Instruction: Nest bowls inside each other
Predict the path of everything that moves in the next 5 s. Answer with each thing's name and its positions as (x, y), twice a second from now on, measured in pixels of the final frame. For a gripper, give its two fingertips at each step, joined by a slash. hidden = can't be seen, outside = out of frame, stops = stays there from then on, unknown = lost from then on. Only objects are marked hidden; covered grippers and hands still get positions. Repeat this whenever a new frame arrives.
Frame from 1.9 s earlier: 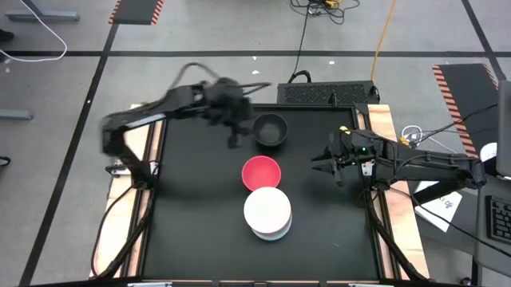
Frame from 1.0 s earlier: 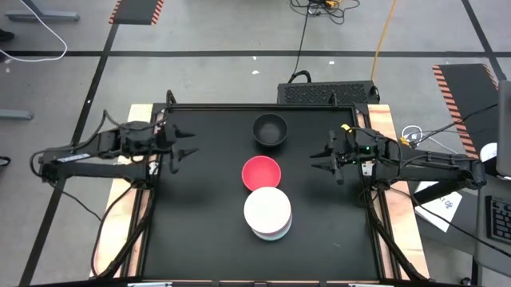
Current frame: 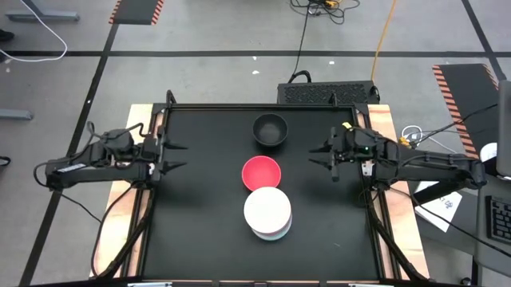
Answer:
right gripper: (308, 159)/(308, 151) (307, 146)/(308, 138) (296, 129)/(297, 121) (295, 119)/(296, 112) (291, 118)/(292, 111) (287, 120)/(286, 113) (283, 122)/(280, 115) (282, 124)/(279, 116) (282, 125)/(279, 116) (284, 126)/(282, 118) (283, 130)/(281, 120)

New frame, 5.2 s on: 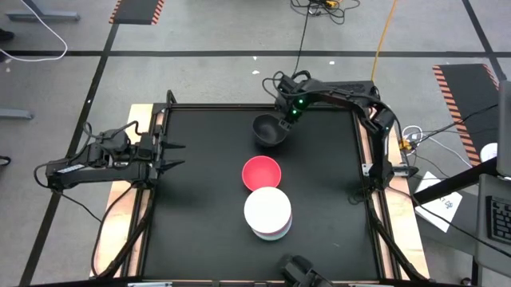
black bowl: (269, 130) (261, 136) (261, 136) (261, 137) (259, 139) (264, 140) (267, 126) (275, 141) (277, 167) (273, 188) (272, 198)
right gripper: (281, 132)/(280, 122) (275, 130)/(274, 120) (276, 131)/(275, 121) (273, 131)/(271, 121) (267, 136)/(267, 124) (268, 136)/(269, 128) (273, 124)/(274, 117) (286, 139)/(287, 132) (290, 165)/(291, 158) (287, 184)/(289, 177) (282, 192)/(284, 185)

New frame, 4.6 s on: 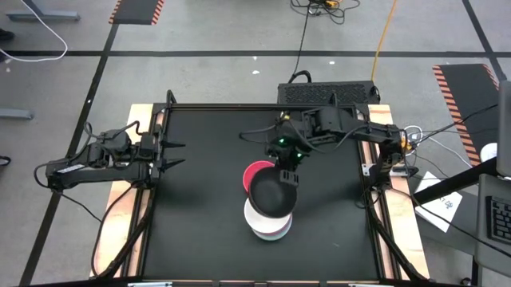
black bowl: (272, 192) (271, 199) (271, 206) stops
left gripper: (185, 159)/(186, 145) (185, 160)/(186, 145) (185, 160)/(186, 145) (186, 161)/(186, 146) (186, 161)/(187, 146) (186, 161)/(187, 146) (187, 161)/(188, 146) (192, 161)/(192, 146) (197, 160)/(197, 145) (204, 159)/(203, 144) (217, 163)/(216, 149)
right gripper: (287, 187)/(288, 180) (281, 193)/(283, 186) (276, 199)/(277, 192) (273, 198)/(274, 190) (270, 194)/(271, 185) (267, 177)/(267, 164) (264, 155)/(262, 139) (283, 158)/(282, 142) (301, 160)/(301, 145) (317, 163)/(317, 148) (319, 166)/(318, 152)

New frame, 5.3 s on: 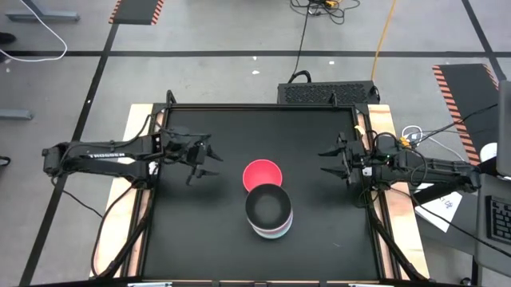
red bowl: (262, 177) (262, 177) (262, 177) (262, 177) (261, 177) (259, 176) (257, 172) (256, 157) (254, 144) (240, 142) (229, 148)
left gripper: (221, 174)/(224, 161) (222, 184)/(232, 175) (227, 186)/(242, 179) (232, 181)/(247, 176) (234, 181)/(249, 176) (234, 186)/(247, 178) (235, 184)/(246, 176) (239, 172)/(245, 167) (239, 160)/(244, 155) (224, 160)/(229, 156) (216, 167)/(221, 163)
right gripper: (320, 168)/(318, 155) (321, 170)/(318, 156) (321, 171)/(318, 158) (322, 175)/(318, 163) (322, 178)/(318, 165) (322, 178)/(318, 165) (322, 179)/(318, 166) (322, 179)/(318, 166) (322, 181)/(317, 169) (323, 184)/(318, 171) (323, 186)/(319, 173)

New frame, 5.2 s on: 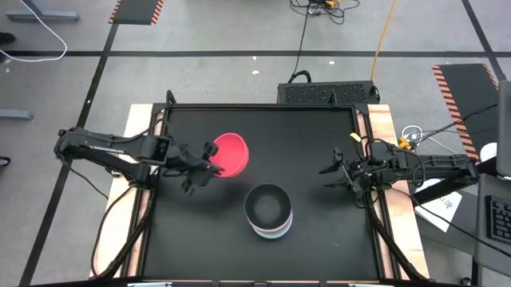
red bowl: (228, 155) (229, 165) (249, 175) (262, 181) (265, 190) (267, 194) (270, 197) (272, 201) stops
left gripper: (217, 173)/(223, 169) (216, 188)/(221, 185) (230, 196)/(236, 193) (243, 199)/(249, 194) (247, 208)/(252, 203) (250, 212)/(255, 207) (253, 214)/(258, 209) (255, 216)/(262, 210) (256, 219)/(265, 210) (253, 223)/(265, 211) (249, 232)/(260, 218)

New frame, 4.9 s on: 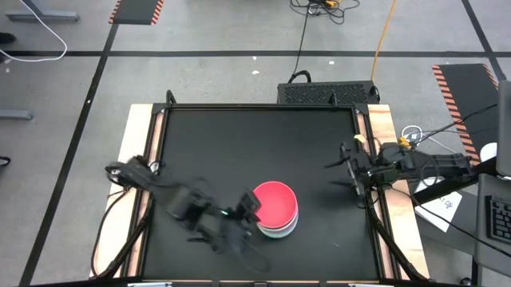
left gripper: (250, 233)/(260, 219) (247, 227)/(256, 215) (228, 202)/(233, 189) (208, 178)/(210, 164) (206, 179)/(208, 165) (204, 181)/(206, 167) (203, 180)/(205, 167) (204, 176)/(205, 164) (204, 172)/(204, 160) stops
right gripper: (328, 182)/(324, 167) (329, 179)/(325, 164) (329, 179)/(325, 165) (327, 180)/(324, 166) (326, 182)/(322, 167) (325, 183)/(321, 168) (324, 181)/(320, 166) (321, 173)/(320, 159) (319, 173)/(319, 159) (314, 178)/(314, 165) (315, 177)/(315, 163)

